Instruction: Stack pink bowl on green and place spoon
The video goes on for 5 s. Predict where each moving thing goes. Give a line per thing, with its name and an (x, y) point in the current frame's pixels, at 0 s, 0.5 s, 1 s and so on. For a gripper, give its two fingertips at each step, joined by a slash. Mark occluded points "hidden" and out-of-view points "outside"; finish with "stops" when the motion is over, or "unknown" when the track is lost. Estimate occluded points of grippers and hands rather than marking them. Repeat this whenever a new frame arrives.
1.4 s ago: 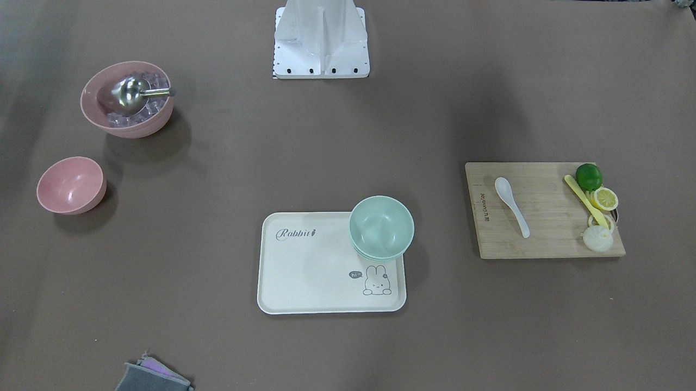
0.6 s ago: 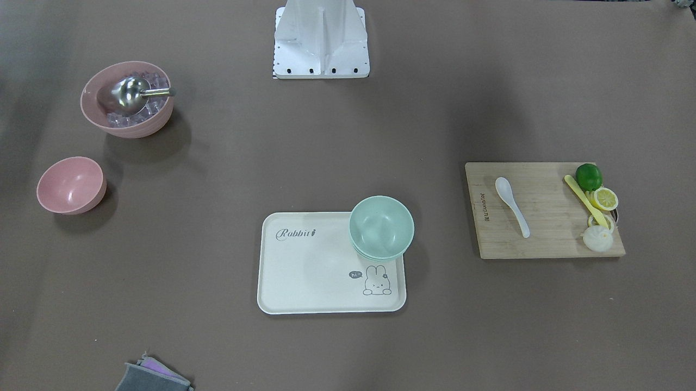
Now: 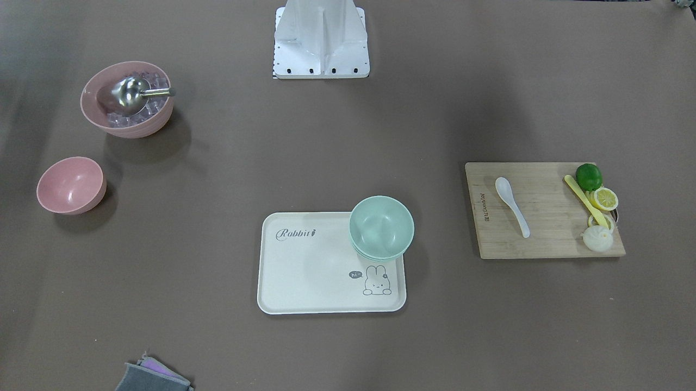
small pink bowl: (72, 186) (72, 186) (72, 186) (72, 186) (72, 186) (72, 186) (73, 185) (82, 189) (106, 202) (138, 215) (223, 222)
robot's right gripper: outside outside outside outside (44, 186)/(2, 197) (58, 191)/(18, 201) (61, 193)/(32, 201) (51, 197)/(50, 198) (53, 198)/(52, 198) (112, 223)/(111, 223) (232, 243)/(230, 243)

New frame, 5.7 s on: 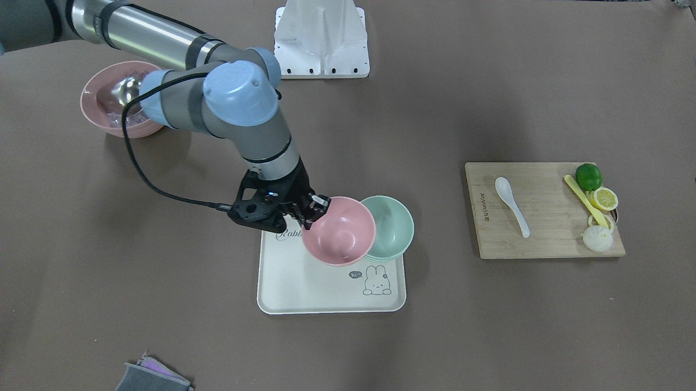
small pink bowl: (339, 231) (357, 228) (374, 225) (383, 223) stops
robot's left gripper: outside outside outside outside/(695, 182) outside/(695, 182) outside/(695, 181) outside/(695, 182) outside/(659, 188) (639, 203)/(602, 199) (575, 208)/(540, 209) (543, 211)/(511, 214)
robot's right gripper: (340, 224)/(338, 224) (357, 221)/(355, 220) (354, 220)/(353, 220) (352, 217)/(350, 217) (352, 215)/(351, 215) (354, 216)/(349, 214) (366, 220)/(333, 210) (309, 241)/(269, 230) (194, 258)/(148, 255) (63, 256)/(12, 260) outside

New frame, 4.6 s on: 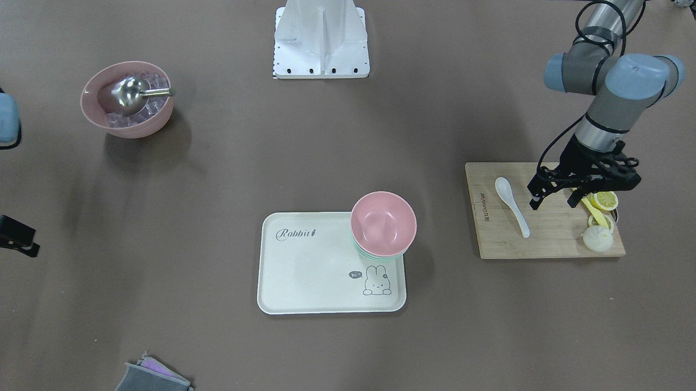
white spoon: (511, 204) (511, 204) (511, 204) (510, 205) (496, 209) (463, 217) (423, 223) (395, 226) (388, 225) (386, 228) (386, 233)
robot's left gripper: (570, 207)/(535, 209) (540, 212)/(509, 215) (521, 215)/(505, 217) (516, 216)/(510, 217) (505, 216)/(499, 216) (470, 229)/(463, 230) (426, 243)/(419, 245) (397, 235)/(391, 237) (388, 230)/(381, 232) (399, 224)/(369, 231) (449, 225)/(405, 227)
robot's right gripper: (43, 253)/outside outside outside outside outside outside outside stops

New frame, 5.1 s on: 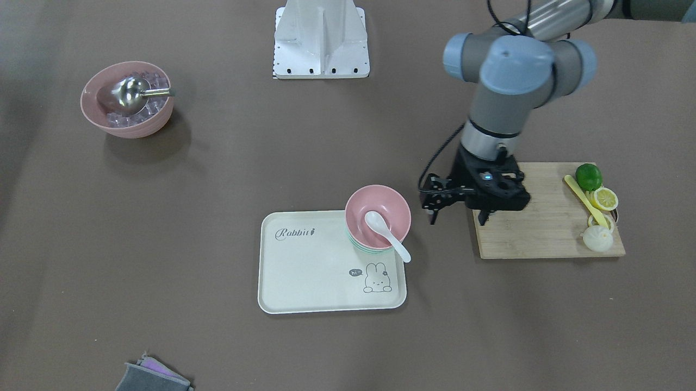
robot's left gripper: (481, 226)/(435, 225) (632, 227)/(580, 215) outside/(691, 183) outside/(691, 167) outside/(683, 156) outside outside outside stops

